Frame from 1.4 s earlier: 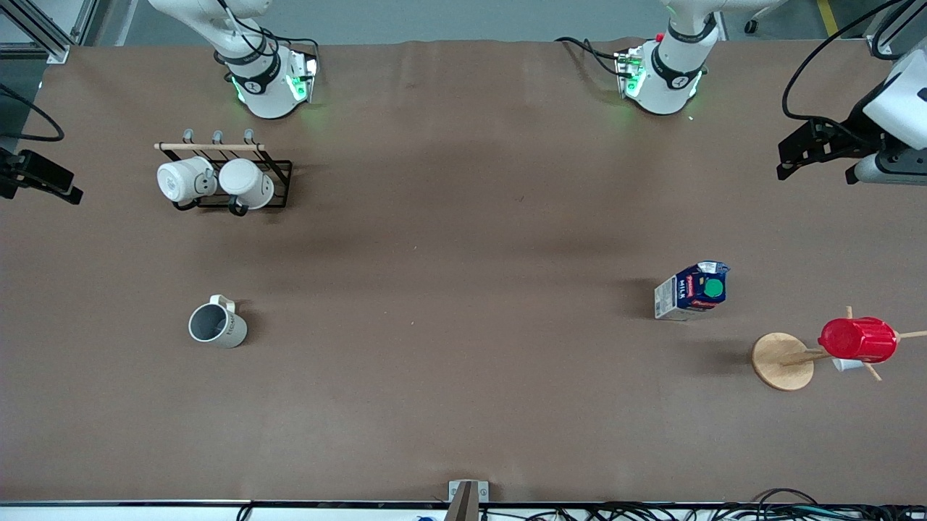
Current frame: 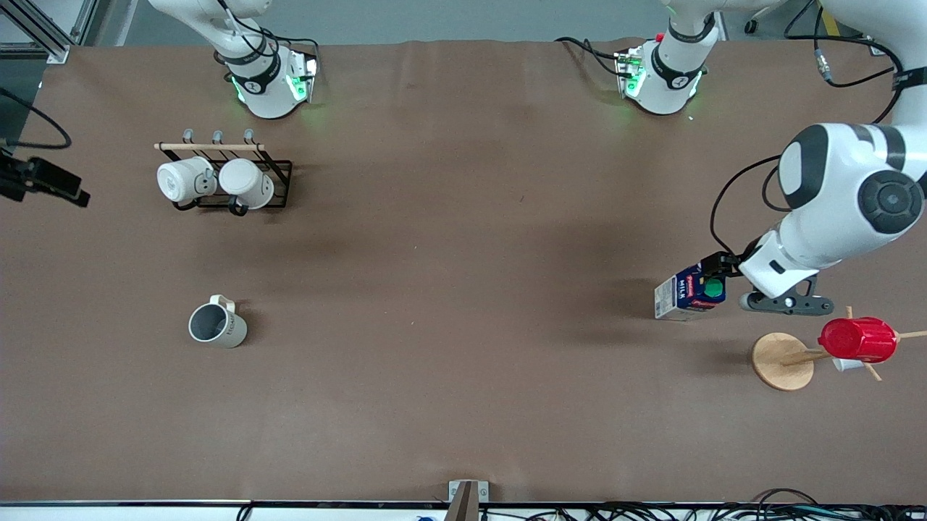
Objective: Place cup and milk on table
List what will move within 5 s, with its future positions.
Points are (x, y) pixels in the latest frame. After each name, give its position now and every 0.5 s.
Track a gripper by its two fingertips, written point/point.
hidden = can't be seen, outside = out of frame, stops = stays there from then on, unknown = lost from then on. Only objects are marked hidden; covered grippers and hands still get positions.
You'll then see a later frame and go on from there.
grey mug: (217, 323) (217, 323) (217, 323) (217, 323) (220, 321) (300, 300) (413, 272) (440, 270) (463, 269) (482, 268) (482, 268)
blue milk carton: (691, 291) (691, 291) (697, 291) (704, 290) (672, 284) (630, 280) (591, 279) (567, 275) (542, 270) (521, 266) (521, 266)
robot's left gripper: (708, 277)/(755, 280) (695, 281)/(736, 284) (700, 284)/(721, 285) (710, 288)/(727, 289) (671, 276)/(688, 275) (629, 274)/(646, 272) (590, 272)/(607, 269) (550, 269)/(566, 266) (534, 273)/(549, 270) (517, 268)/(533, 266) (502, 269)/(540, 263)
robot's right gripper: (26, 197)/(86, 202) (111, 288)/(159, 289) (162, 320)/(204, 318) (180, 327)/(218, 323) (198, 327)/(203, 326) (244, 308)/(246, 308) (394, 270)/(396, 270) (466, 262)/(467, 262) (459, 265)/(476, 267) (367, 260)/(412, 272) (203, 240)/(254, 254)

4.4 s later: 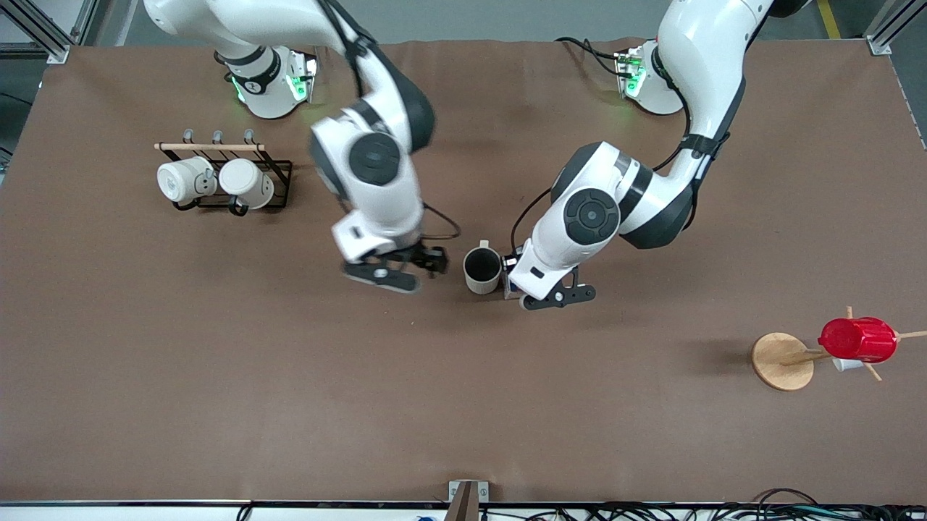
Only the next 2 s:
robot's left gripper: (518, 269)/(533, 266) (504, 267)/(537, 262) (600, 293)/(650, 283) (763, 241)/(823, 233) (766, 192)/(827, 189)
robot's right gripper: (388, 261)/(431, 272) (226, 246)/(276, 261) (52, 192)/(111, 198) (27, 191)/(85, 198) (11, 188)/(71, 197)

